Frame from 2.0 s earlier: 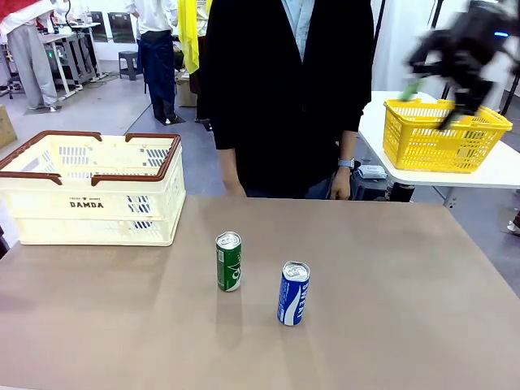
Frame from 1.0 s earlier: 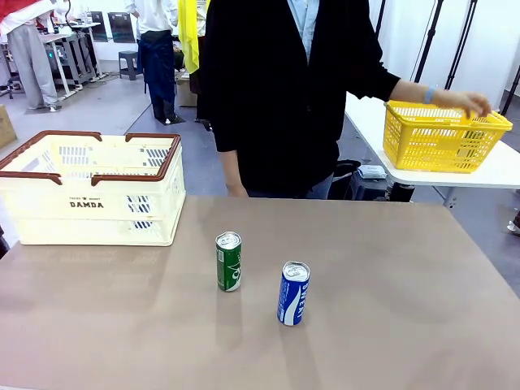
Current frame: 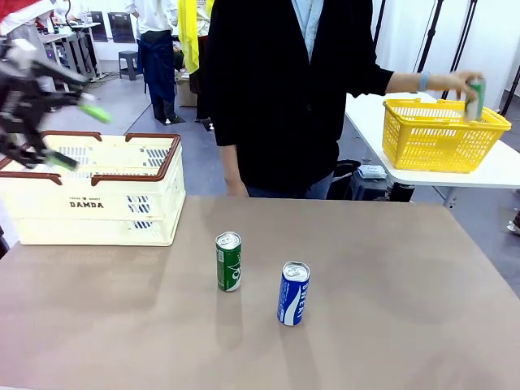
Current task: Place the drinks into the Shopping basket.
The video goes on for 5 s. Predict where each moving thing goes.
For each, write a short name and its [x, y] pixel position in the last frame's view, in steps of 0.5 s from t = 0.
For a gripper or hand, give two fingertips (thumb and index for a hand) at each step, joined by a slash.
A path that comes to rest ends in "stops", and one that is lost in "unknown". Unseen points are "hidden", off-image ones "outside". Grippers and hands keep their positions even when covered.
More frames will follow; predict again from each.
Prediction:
green soda can: [474, 99] [389, 128] [303, 156] [329, 186] [355, 215] [381, 245] stops
hand on the left: [249, 205]/[244, 216] [273, 177]/[273, 191] [297, 149]/[303, 167] [324, 177]/[331, 198] [351, 205]/[360, 229] [378, 233]/[388, 261] [320, 223]/[325, 246] [261, 213]/[262, 230] [203, 203]/[198, 215] stops
hand on the right: [472, 96]/[483, 82] [389, 123]/[397, 121] [306, 151]/[310, 161] [317, 164]/[321, 173] [327, 176]/[331, 185] [338, 188]/[341, 197] [326, 192]/[330, 201] [313, 196]/[318, 206] [301, 199]/[307, 210] [307, 200]/[312, 212] [311, 201]/[316, 213]
robot's left gripper: [116, 125]/[84, 166] [211, 183]/[167, 200] [216, 177]/[172, 195] [216, 190]/[172, 190] [191, 171]/[148, 174] outside [9, 184]/outside [153, 171]/[111, 187] [228, 205]/[187, 206] [246, 232]/[208, 228] [247, 243]/[208, 241]

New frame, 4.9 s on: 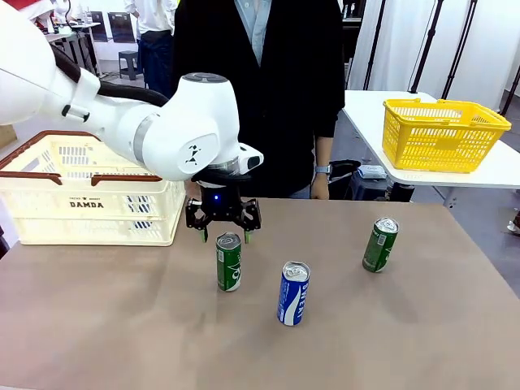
green soda can: [229, 262] [229, 262] [227, 263] [218, 243] [193, 205] [104, 90] [89, 107] [87, 142] [86, 173] [92, 184] [97, 188]
hand on the left: [202, 204]/[197, 216] [218, 206]/[211, 218] outside outside [245, 205]/[240, 217] [241, 205]/[236, 217] [238, 205]/[232, 217] stops
hand on the right: [312, 202]/[316, 214] [318, 202]/[323, 214] [340, 203]/[344, 215] [341, 205]/[345, 218] [340, 207]/[344, 219] [330, 204]/[334, 216] stops
robot's left gripper: [246, 241]/[207, 239] [247, 253]/[208, 250] [240, 260]/[215, 258] [240, 260]/[216, 257] [208, 195]/[182, 191] [121, 87]/[91, 87] [100, 101]/[76, 110] [100, 145]/[77, 152] [94, 168]/[71, 174] [102, 178]/[80, 185] [105, 180]/[81, 187]

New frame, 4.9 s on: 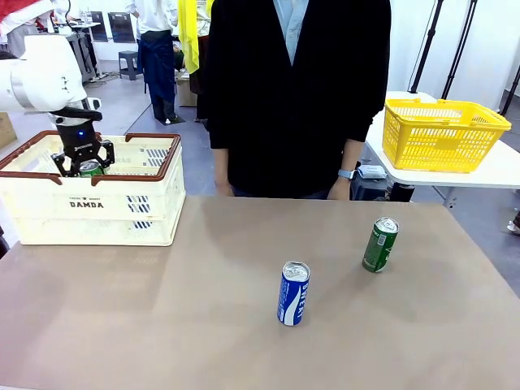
robot's left gripper: [104, 180]/[82, 187] [108, 173]/[74, 183] [110, 140]/[73, 151] [132, 126]/[105, 146] [81, 173]/[92, 201] outside/[14, 203] outside/[20, 204] stops

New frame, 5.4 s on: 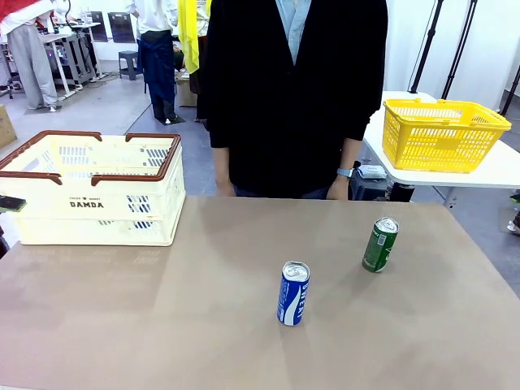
robot's right gripper: outside [481, 196]/[479, 157] [428, 212]/[404, 186] [432, 208]/[410, 180] [417, 219]/[385, 199] [367, 277]/[321, 278] [359, 287]/[310, 288] [346, 281]/[296, 275] [356, 278]/[306, 267] [346, 274]/[298, 262] [317, 285]/[272, 278]

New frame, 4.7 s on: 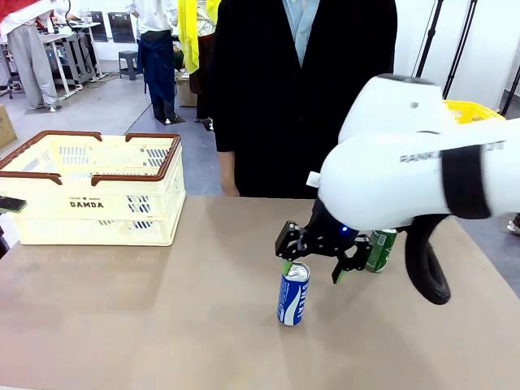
blue drink can: [293, 293] [293, 294] [292, 295] [269, 279] [232, 269] [206, 282] stops
hand on the left: [240, 206]/[235, 219] [239, 206]/[233, 218] [237, 206]/[231, 218] [236, 206]/[230, 218] [236, 206]/[230, 218] outside outside outside outside [255, 206]/[249, 218] [258, 204]/[252, 216]
hand on the right: outside outside outside outside [328, 203]/[333, 215] outside outside [329, 203]/[334, 215] [335, 203]/[340, 215] [342, 203]/[346, 215] [347, 203]/[351, 216]
robot's right gripper: [332, 281]/[286, 270] [312, 287]/[270, 283] [304, 289]/[278, 288] [296, 279]/[269, 279] [230, 260]/[202, 264] [215, 273]/[189, 278] [222, 268]/[181, 275] [253, 228]/[205, 227] [434, 203]/[403, 166] [494, 212]/[497, 161] [493, 211]/[497, 161]

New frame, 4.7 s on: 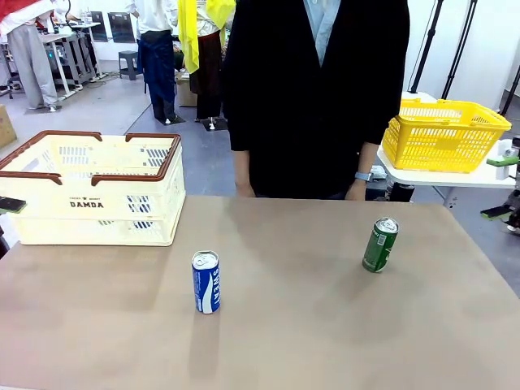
blue drink can: [206, 282] [206, 282] [206, 282] [206, 282] [206, 282] [206, 282] [206, 282] [206, 283] [206, 283] [204, 284] [193, 252]
hand on the left: [255, 206]/[249, 218] [260, 203]/[254, 215] [262, 201]/[257, 213] [243, 201]/[237, 213] [223, 202]/[217, 214] [224, 201]/[219, 213] [231, 201]/[225, 213] outside outside outside outside
hand on the right: [344, 203]/[349, 215] [349, 204]/[353, 216] [352, 204]/[356, 216] [339, 203]/[343, 215] [318, 202]/[323, 214] [317, 201]/[322, 213] [326, 201]/[332, 213] [331, 201]/[337, 213] stops
robot's left gripper: outside/[20, 206] outside/[21, 206] [122, 164]/[94, 194] [191, 215]/[144, 225] [189, 218]/[142, 227] [208, 244]/[164, 242] [220, 260]/[178, 255] [220, 279]/[179, 272] [224, 277]/[186, 272] [218, 280]/[194, 276] [216, 281]/[192, 277]

